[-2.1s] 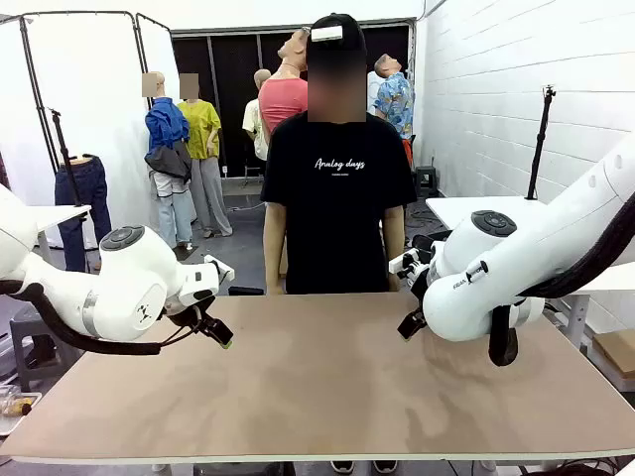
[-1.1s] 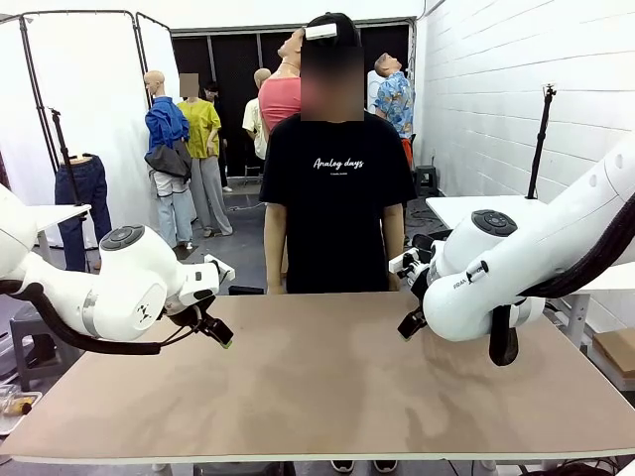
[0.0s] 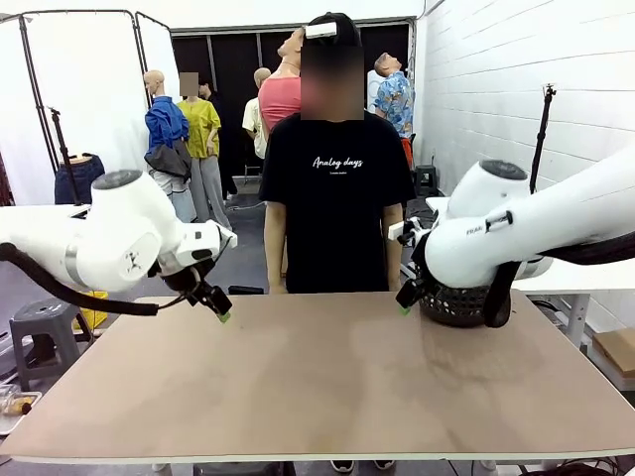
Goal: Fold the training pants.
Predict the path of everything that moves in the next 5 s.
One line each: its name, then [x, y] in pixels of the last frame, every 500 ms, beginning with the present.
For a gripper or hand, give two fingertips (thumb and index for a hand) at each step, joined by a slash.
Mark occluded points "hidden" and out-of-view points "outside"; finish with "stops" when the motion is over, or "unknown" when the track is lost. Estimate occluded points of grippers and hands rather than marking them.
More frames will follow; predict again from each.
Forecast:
gray training pants: [460, 284] [460, 284] [460, 284] [460, 284] [460, 284] [460, 284] [461, 279] [464, 257] [415, 230] [352, 202] [326, 205]
hand on the left: [287, 306]/[280, 319] [288, 299]/[282, 312] [299, 296]/[293, 310] [364, 260]/[364, 271] [445, 221]/[453, 230] [468, 265]/[467, 279] [468, 256]/[467, 269] [456, 200]/[462, 210] [400, 184]/[408, 193] [333, 178]/[340, 187] [306, 174]/[313, 183]
hand on the right: [388, 302]/[394, 316] [392, 294]/[396, 308] [401, 290]/[406, 303] [411, 281]/[416, 293] [419, 267]/[425, 278] [422, 265]/[429, 276] [422, 263]/[429, 273] [424, 252]/[432, 261] [406, 225]/[408, 238] [382, 195]/[377, 213] [358, 182]/[352, 200]
robot's left gripper: [226, 320]/[198, 304] [225, 289]/[196, 273] [226, 280]/[197, 263] stops
robot's right gripper: [430, 296]/[402, 312] [435, 263]/[406, 279] [438, 253]/[408, 270] stops

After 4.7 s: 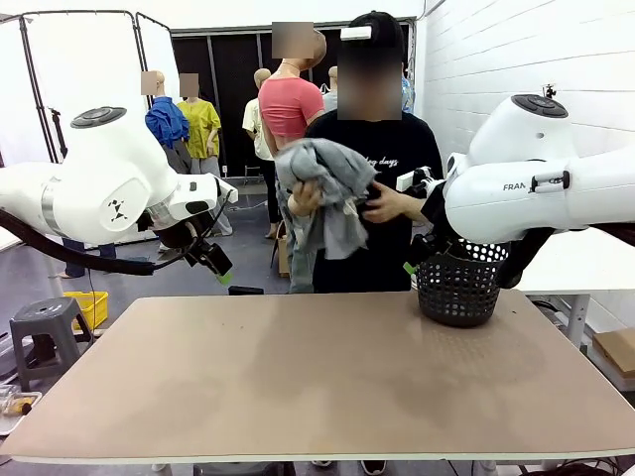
gray training pants: [327, 190] [325, 214] [322, 238] [323, 251] [333, 254] [341, 265] [339, 264] [331, 247] [327, 231] [323, 228] [322, 227]
hand on the left: [306, 176]/[314, 184] [306, 173]/[313, 181] [306, 171]/[312, 178] [329, 177]/[334, 182] [331, 200]/[333, 207] [311, 207]/[314, 218] [294, 193]/[298, 205] [273, 171]/[280, 182] [266, 147]/[273, 157] [255, 123]/[254, 139] [259, 113]/[258, 128]
hand on the right: [372, 182]/[364, 202] [349, 182]/[344, 198] [326, 182]/[323, 194] [341, 202]/[334, 218] [350, 178]/[339, 187] [371, 206]/[365, 219] [384, 212]/[379, 228] [385, 181]/[378, 193] [382, 143]/[376, 154] [381, 119]/[371, 135] [374, 115]/[362, 134]

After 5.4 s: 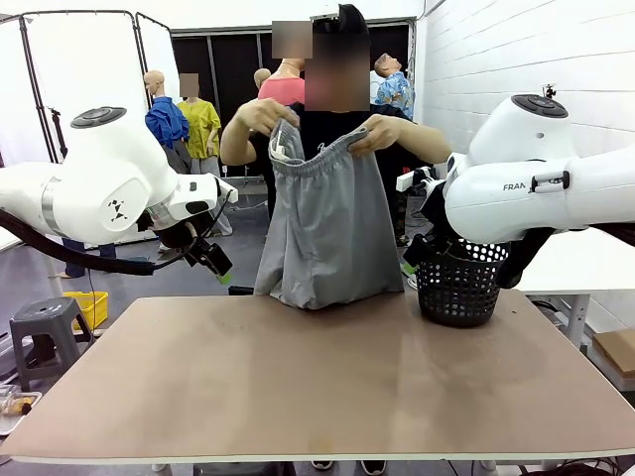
gray training pants: [328, 226] [335, 227] [336, 217] [335, 215] [336, 214] [337, 212] [337, 212] [336, 215] [327, 227] [321, 232] [317, 228]
hand on the left: [286, 121]/[299, 123] [327, 122]/[337, 127] [314, 117]/[311, 130] [323, 116]/[323, 127] [341, 113]/[345, 121] [347, 109]/[349, 119] [349, 108]/[351, 120] [350, 115]/[352, 127] [313, 148]/[315, 159] [323, 154]/[324, 168] [320, 150]/[321, 166]
hand on the right: [357, 128]/[349, 149] [350, 129]/[338, 146] [356, 123]/[345, 138] [359, 120]/[356, 136] [362, 166]/[358, 181] [371, 248]/[365, 264] [379, 235]/[377, 248] [375, 136]/[371, 146] [350, 150]/[337, 165] [339, 152]/[326, 167] [349, 165]/[341, 178]

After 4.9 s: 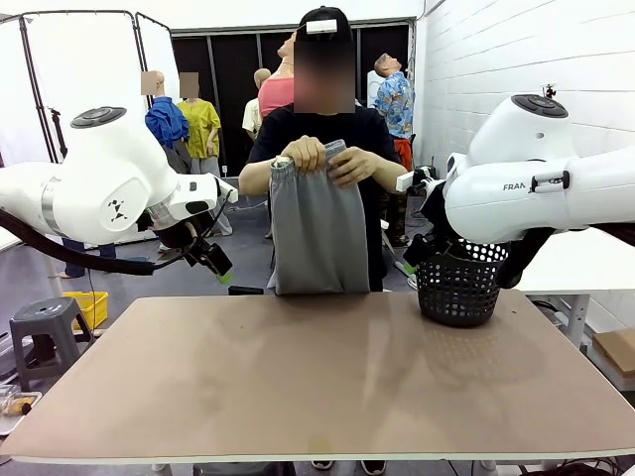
gray training pants: [319, 228] [311, 227] [313, 221] [319, 225] [322, 236] [324, 243] [326, 246] [328, 249] [329, 251] stops
hand on the left: [322, 150]/[323, 166] [320, 146]/[316, 167] [344, 129]/[321, 161] [357, 135]/[329, 167] [359, 148]/[330, 181] [361, 157]/[331, 190] [366, 162]/[334, 195] [372, 168]/[338, 199] [371, 175]/[341, 202] [349, 185]/[344, 203] [350, 185]/[345, 202]
hand on the right: [340, 150]/[328, 163] [379, 227]/[382, 240] [399, 276]/[404, 287] [413, 269]/[418, 281] [417, 264]/[422, 277] outside outside outside outside outside outside
robot's left gripper: [226, 280]/[197, 263] [226, 280]/[197, 263] [226, 280]/[197, 263] [226, 280]/[197, 263] [226, 280]/[197, 263] [226, 280]/[197, 263] [213, 280]/[194, 256] [205, 289]/[208, 257] [200, 301]/[211, 269] [204, 302]/[214, 271] [221, 303]/[230, 273]
robot's right gripper: [438, 253]/[408, 270] [438, 253]/[408, 270] [438, 253]/[408, 270] [438, 253]/[408, 270] [438, 253]/[408, 270] [438, 253]/[408, 270] [440, 248]/[418, 271] [440, 245]/[434, 275] [437, 249]/[436, 280] [435, 248]/[433, 278] [422, 257]/[421, 287]

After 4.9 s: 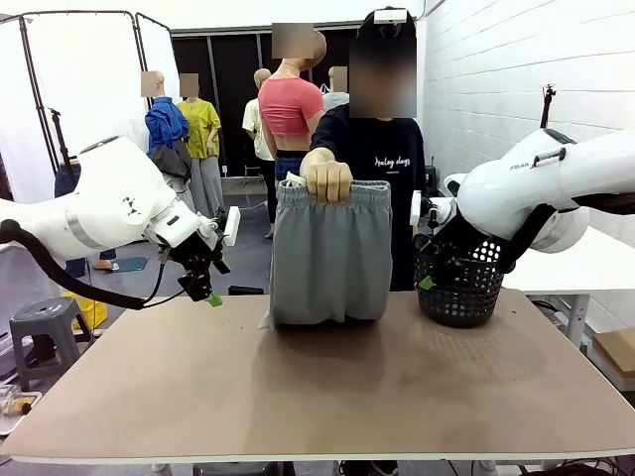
robot's left gripper: [217, 304]/[227, 274] [234, 298]/[243, 268] [254, 283]/[257, 253] [269, 280]/[269, 250] [279, 270]/[278, 241] [294, 261]/[293, 232] [304, 254]/[304, 227] [310, 252]/[307, 226] [315, 247]/[312, 223] [320, 238]/[318, 227] [320, 235]/[319, 234]
robot's right gripper: [425, 256]/[423, 286] [413, 259]/[412, 288] [401, 254]/[400, 282] [394, 248]/[393, 276] [388, 245]/[388, 273] [378, 231]/[380, 260] [366, 223]/[371, 250] [362, 225]/[370, 250] [361, 229]/[369, 251] [357, 231]/[361, 242] [358, 234]/[359, 235]

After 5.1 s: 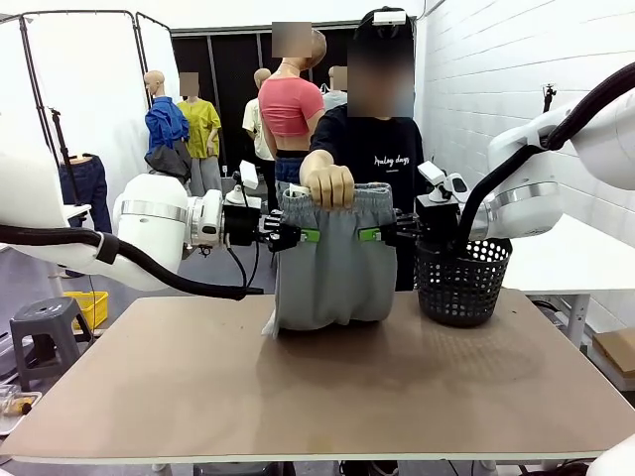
hand on the left: [352, 188]/[348, 206] [368, 180]/[350, 188] [330, 199]/[319, 202] [292, 249]/[284, 262] [294, 276]/[288, 289] [291, 287]/[286, 300] [289, 296]/[285, 308] [289, 296]/[285, 308] [289, 293]/[286, 306] [290, 270]/[288, 283] [286, 238]/[287, 250]

